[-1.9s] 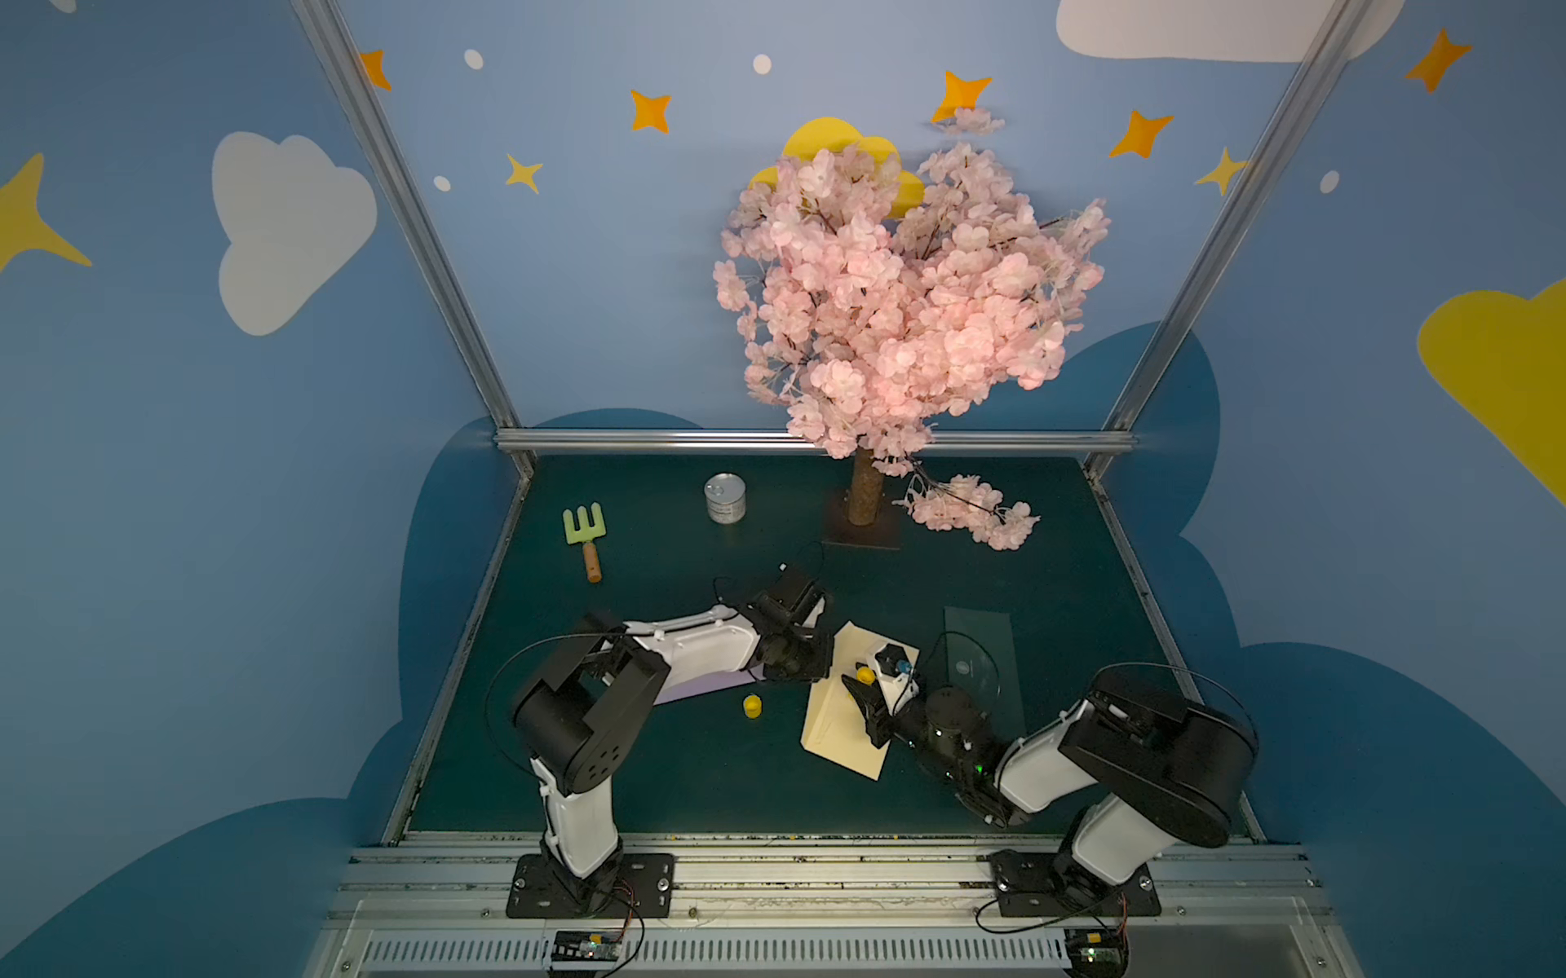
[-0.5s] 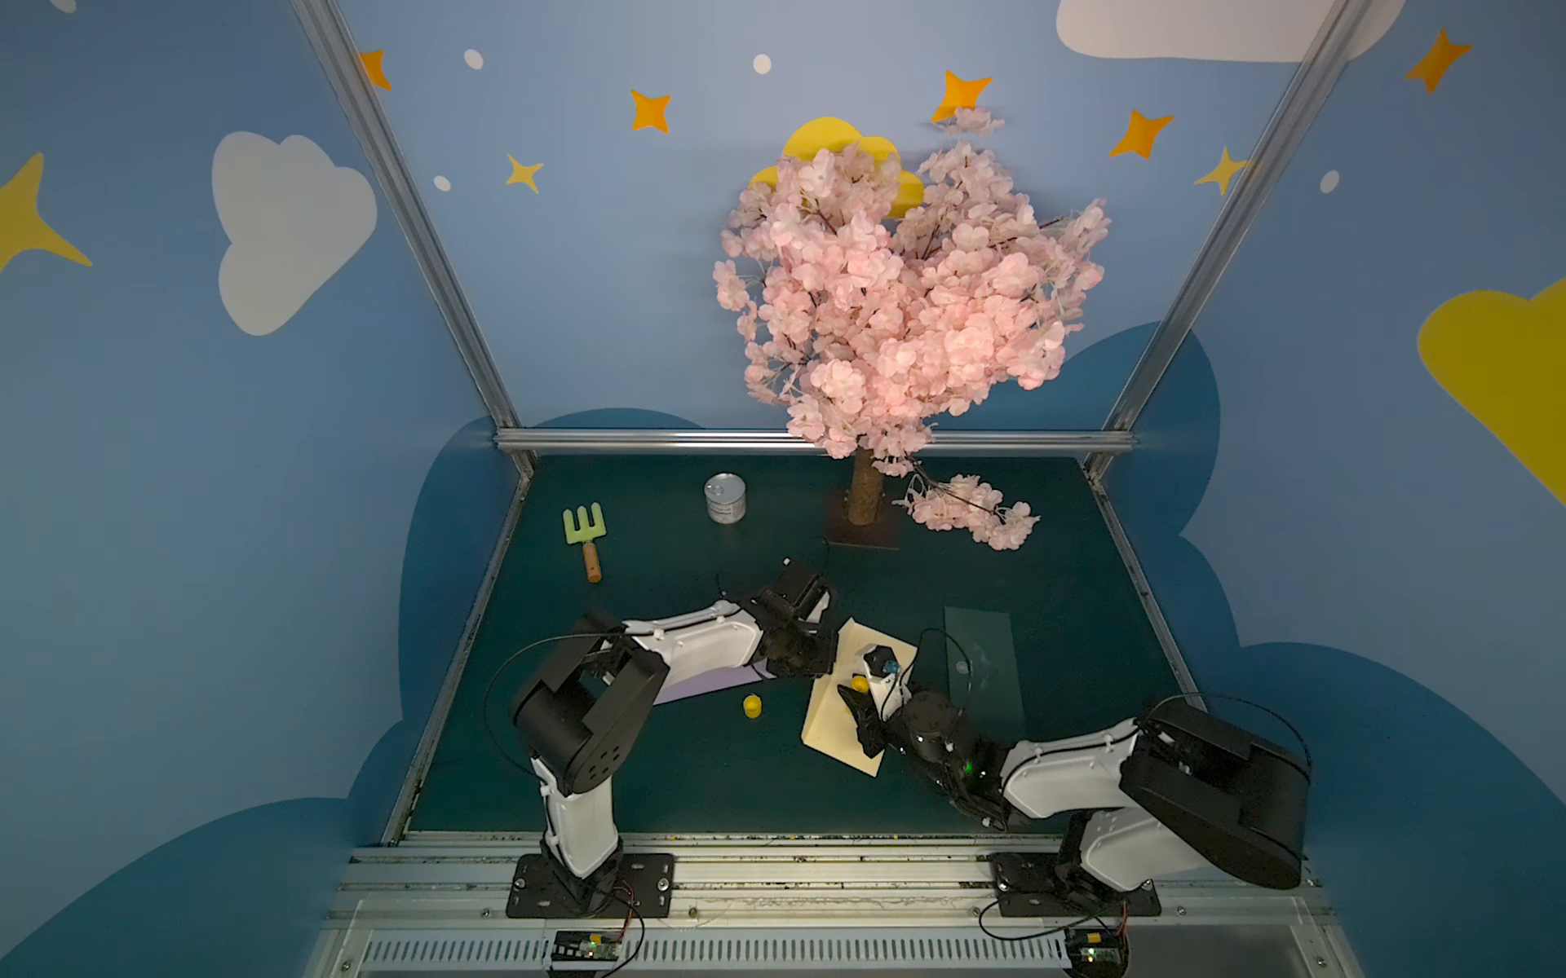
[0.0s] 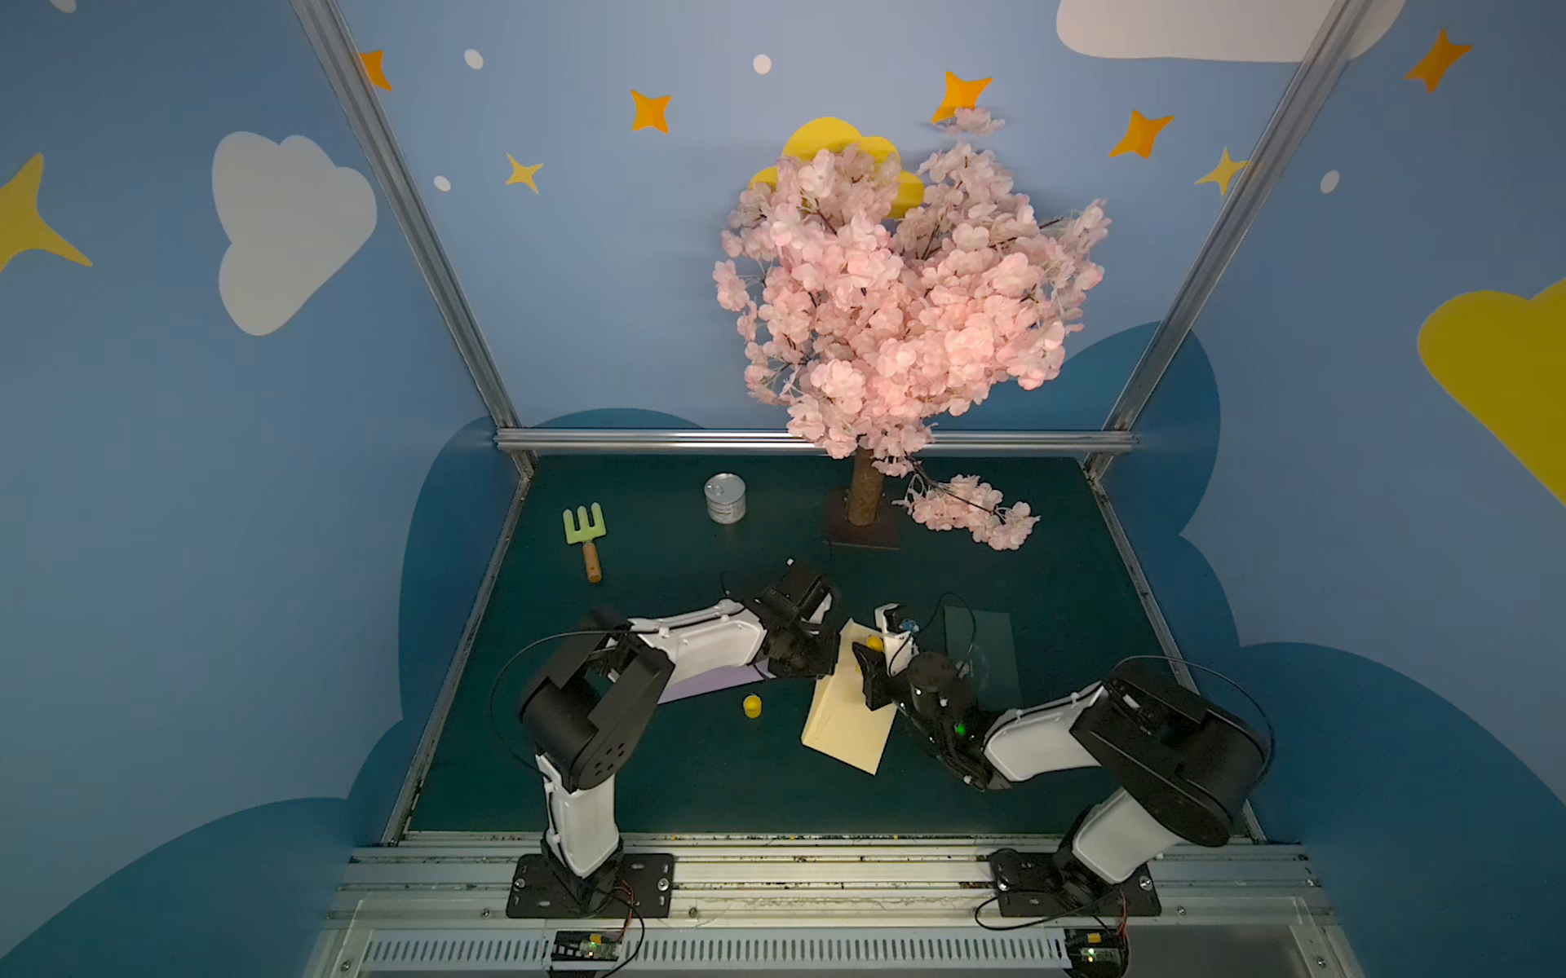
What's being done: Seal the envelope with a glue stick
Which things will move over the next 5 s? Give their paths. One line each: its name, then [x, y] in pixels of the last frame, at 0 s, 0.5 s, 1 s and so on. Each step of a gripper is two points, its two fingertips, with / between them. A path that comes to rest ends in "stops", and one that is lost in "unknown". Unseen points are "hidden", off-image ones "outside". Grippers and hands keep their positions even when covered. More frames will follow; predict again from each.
yellow glue stick: [864, 650] [857, 660] [852, 666] [859, 651] [853, 676] [876, 650] [900, 626] [912, 641] [910, 663] [922, 661] [927, 666]
robot's left gripper: [832, 667]/[832, 667] [835, 668]/[836, 668] [835, 668]/[835, 668] [835, 667]/[835, 667] [835, 668]/[835, 668] [834, 668]/[834, 668] [832, 666]/[833, 666] [816, 659]/[860, 663] [816, 658]/[843, 656] [859, 666]/[860, 666] [876, 688]/[876, 688]
robot's right gripper: [857, 645]/[869, 640] [847, 665]/[857, 659] [844, 662]/[854, 657] [850, 644]/[861, 638] [844, 675]/[854, 667] [862, 633]/[874, 628] [889, 610]/[901, 607] [912, 632]/[925, 630] [901, 650]/[912, 647] [913, 643]/[925, 641] [918, 652]/[930, 650]

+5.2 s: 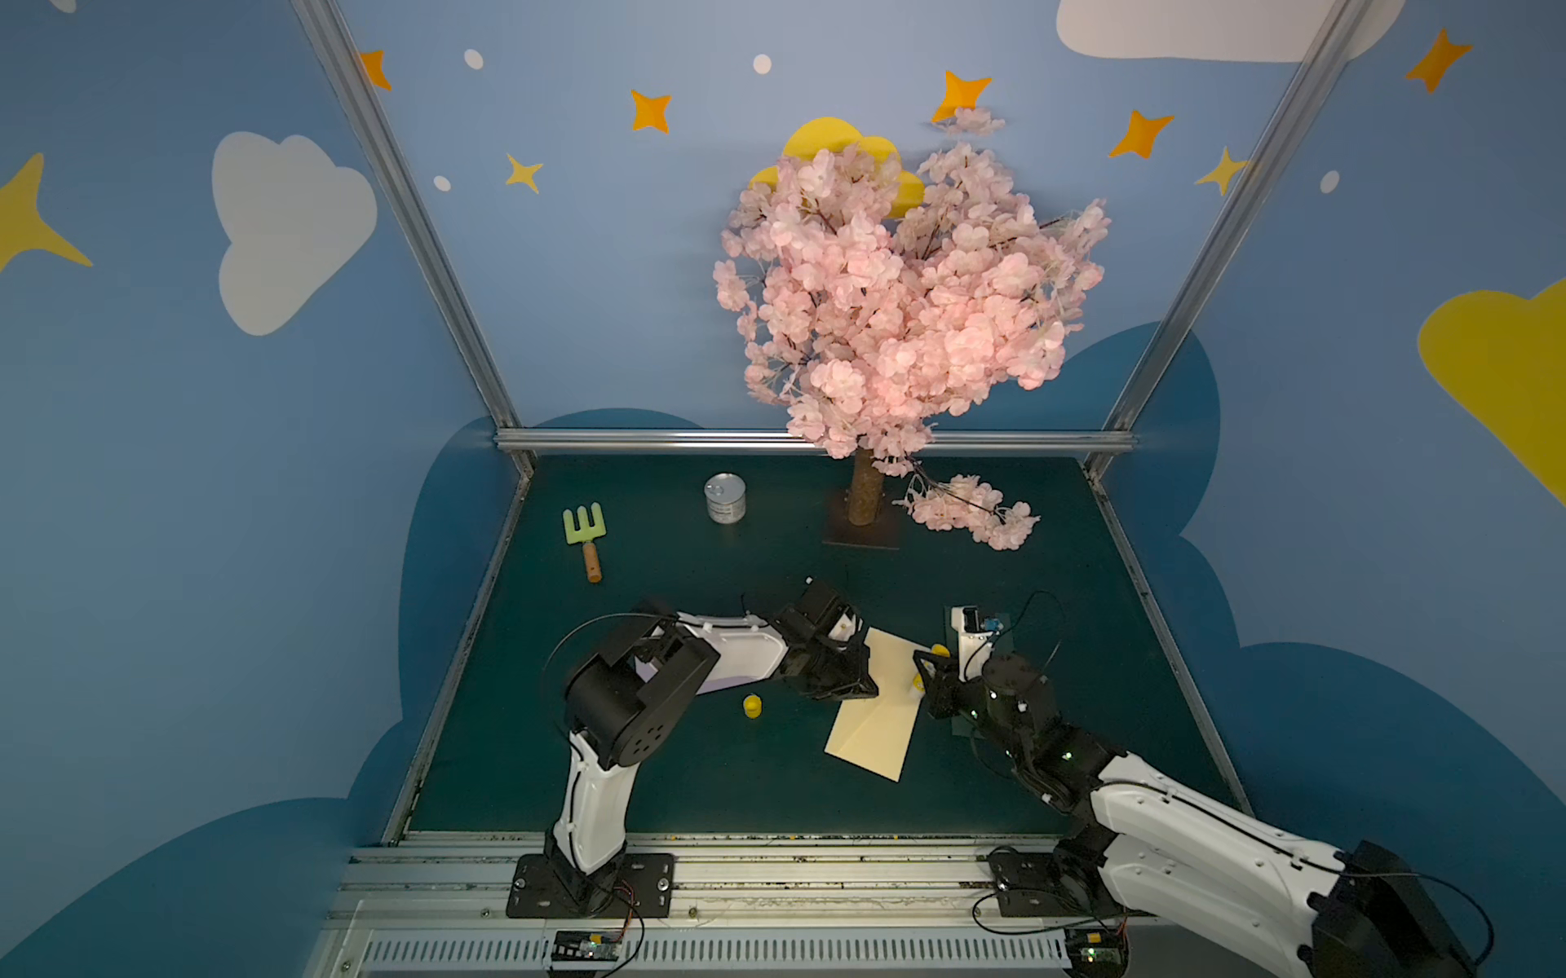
cream envelope: [878, 704] [878, 704] [878, 704] [878, 704] [878, 704] [878, 704] [898, 704] [903, 704] stops
robot's right gripper: [919, 652]/[930, 651] [921, 662]/[933, 660] [920, 662]/[932, 661] [922, 659]/[934, 658] [926, 660]/[937, 658] [926, 660]/[938, 659] [926, 660]/[938, 659] [932, 657]/[944, 656] [945, 654]/[958, 653] stops

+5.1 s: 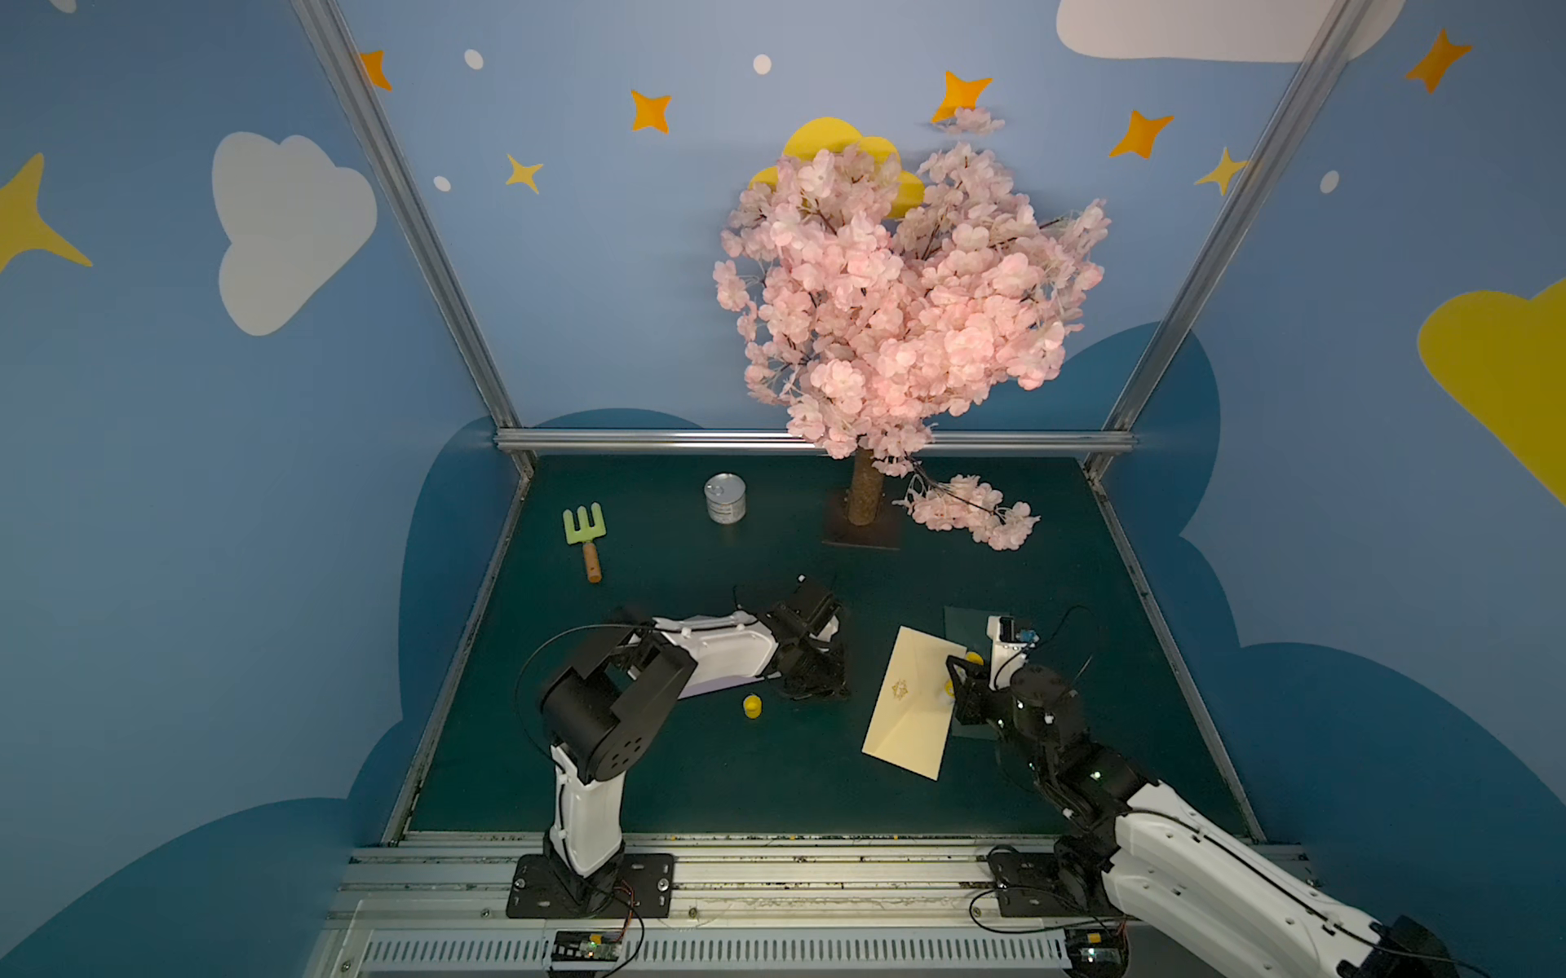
purple envelope: [707, 660] [707, 660] [707, 660] [707, 660] [707, 660] [709, 655] [723, 626] [761, 606] [816, 648] [811, 668] [805, 672]
yellow glue stick: [959, 672] [984, 670] [969, 670] [961, 668] [956, 669] [957, 670] [956, 670] [951, 668] [921, 657] [851, 641] [814, 626]
robot's left gripper: [851, 692]/[851, 692] [881, 680]/[906, 678] [701, 629]/[762, 627] [666, 631]/[718, 659] [652, 599]/[695, 634] [673, 613]/[707, 640] [688, 613]/[688, 613] [734, 578]/[734, 578] [791, 635]/[791, 635] [774, 656]/[774, 656] [777, 659]/[777, 659]
robot's right gripper: [953, 657]/[965, 657] [984, 648]/[996, 651] [963, 648]/[974, 650] [953, 644]/[963, 647] [948, 648]/[958, 651] [952, 646]/[962, 649] [952, 647]/[962, 650] [947, 649]/[957, 652] [926, 632]/[935, 634] [833, 622]/[841, 618] [799, 610]/[807, 605]

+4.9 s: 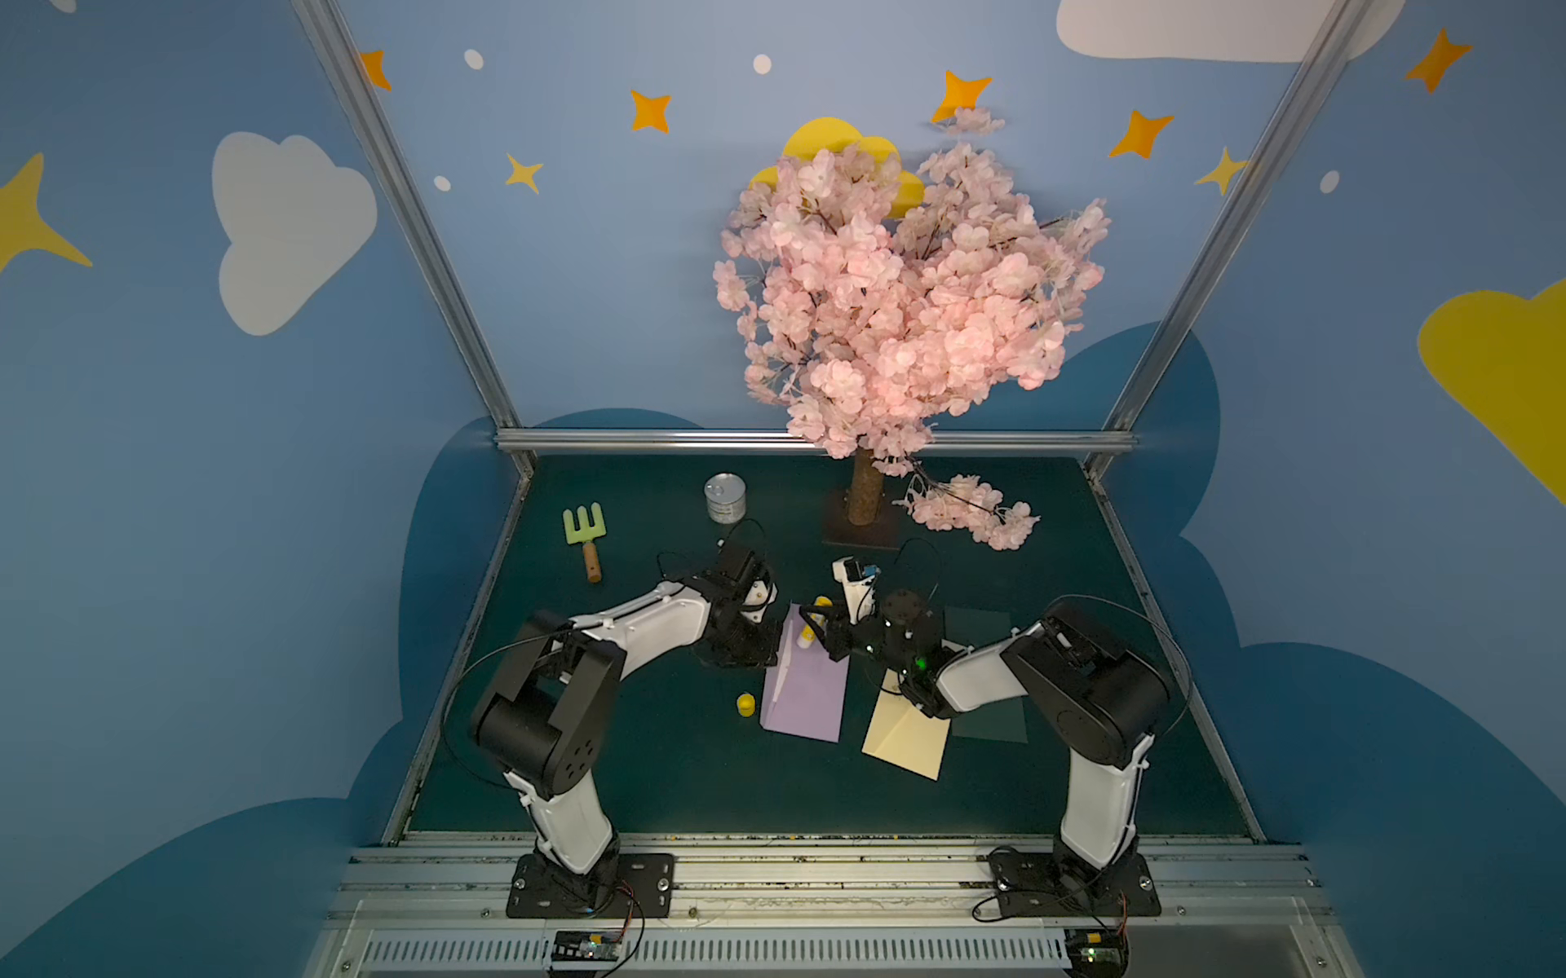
yellow glue stick: [815, 623] [807, 643] [807, 638] [803, 645] [797, 659] [801, 636] [806, 642] [804, 649] [809, 644] [826, 641] [851, 644]
robot's right gripper: [801, 610]/[809, 606] [796, 634]/[805, 628] [799, 626]/[808, 621] [802, 610]/[811, 605] [781, 661]/[790, 652] [789, 633]/[799, 625] [803, 629]/[813, 622] [793, 656]/[804, 648] [803, 623]/[813, 617] [796, 664]/[806, 656] [845, 609]/[856, 605]

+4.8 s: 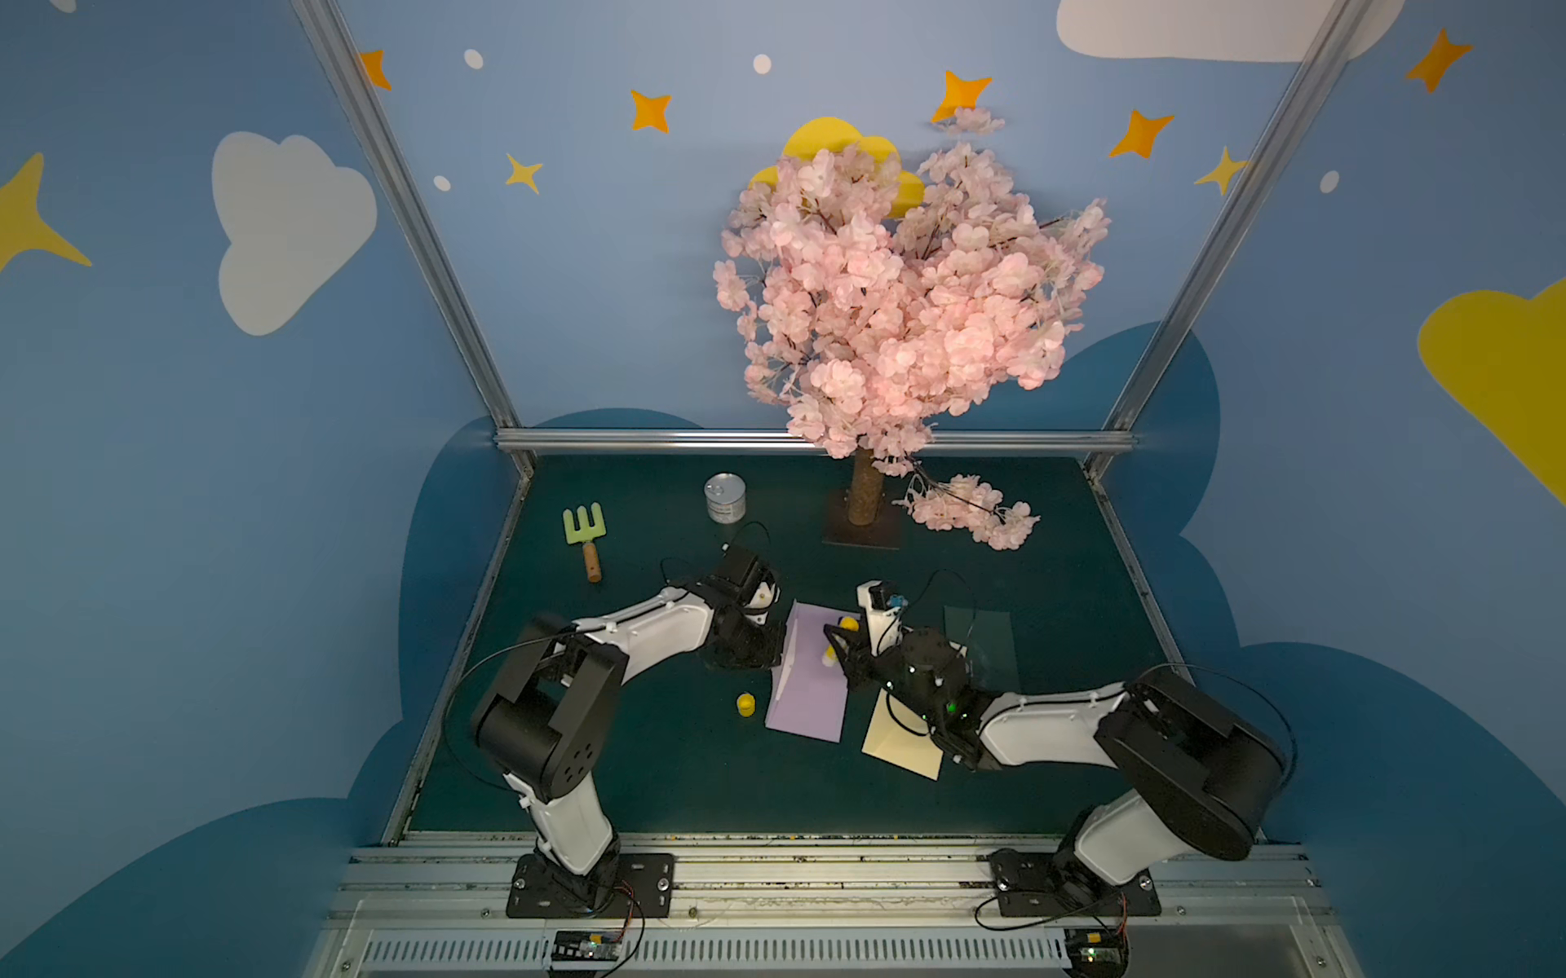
yellow glue stick: [839, 641] [864, 648] [847, 667] [842, 668] [842, 666] [847, 670] [851, 666] [861, 659] [867, 660] [873, 665] [876, 669]
robot's left gripper: [779, 660]/[779, 660] [762, 659]/[799, 660] [765, 660]/[802, 660] [761, 662]/[801, 660] [765, 637]/[773, 633] [802, 662]/[802, 662] [829, 681]/[829, 680] [831, 681]/[831, 681] [825, 680]/[825, 680] [819, 662]/[819, 662] [815, 663]/[815, 663]
robot's right gripper: [827, 628]/[837, 623] [854, 629]/[864, 625] [836, 651]/[845, 648] [834, 651]/[843, 649] [831, 649]/[841, 646] [835, 655]/[845, 652] [839, 655]/[849, 652] [854, 637]/[864, 636] [861, 643]/[870, 644] stops

